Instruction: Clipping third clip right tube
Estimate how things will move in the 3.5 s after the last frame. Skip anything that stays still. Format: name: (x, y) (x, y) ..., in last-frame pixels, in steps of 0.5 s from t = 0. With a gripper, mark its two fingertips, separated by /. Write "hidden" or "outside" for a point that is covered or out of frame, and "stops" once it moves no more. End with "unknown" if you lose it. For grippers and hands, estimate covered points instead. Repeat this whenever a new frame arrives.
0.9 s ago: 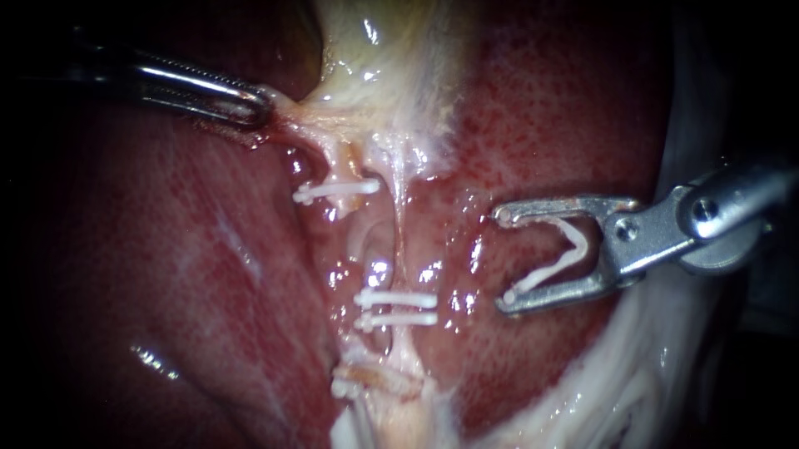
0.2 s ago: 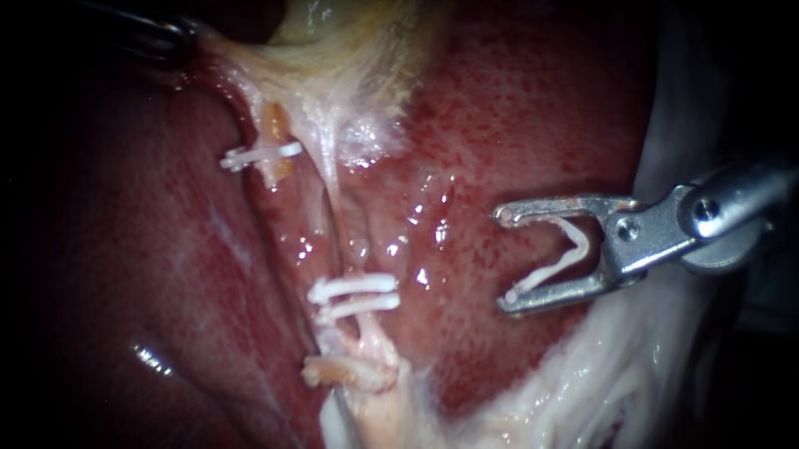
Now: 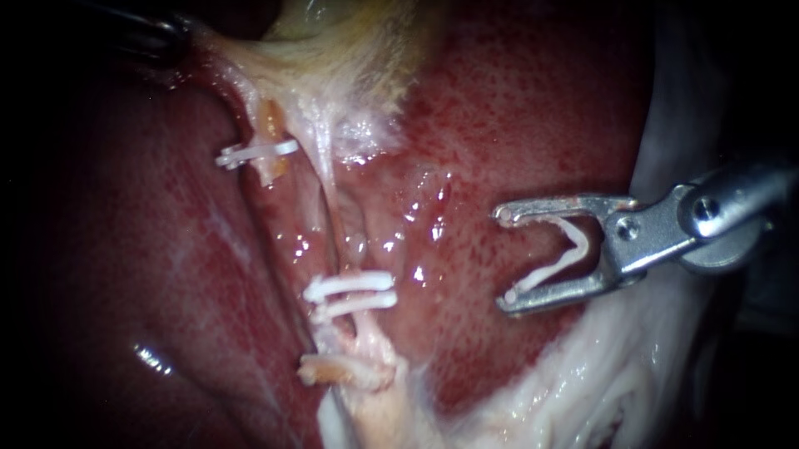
white surgical clip: (551, 252) (489, 249) (421, 238) (401, 235) (381, 232) (361, 228) (347, 231) (338, 232)
yellowish gallbladder: (335, 57) (352, 66) stops
left gripper: (191, 29)/(182, 51) (218, 46)/(210, 71) stops
right gripper: (494, 213)/(498, 306) (438, 212)/(433, 298) (378, 207)/(373, 277) (357, 205)/(350, 271) (335, 203)/(327, 265) (313, 201)/(305, 259) (300, 220)/(298, 253) (292, 231)/(295, 249)

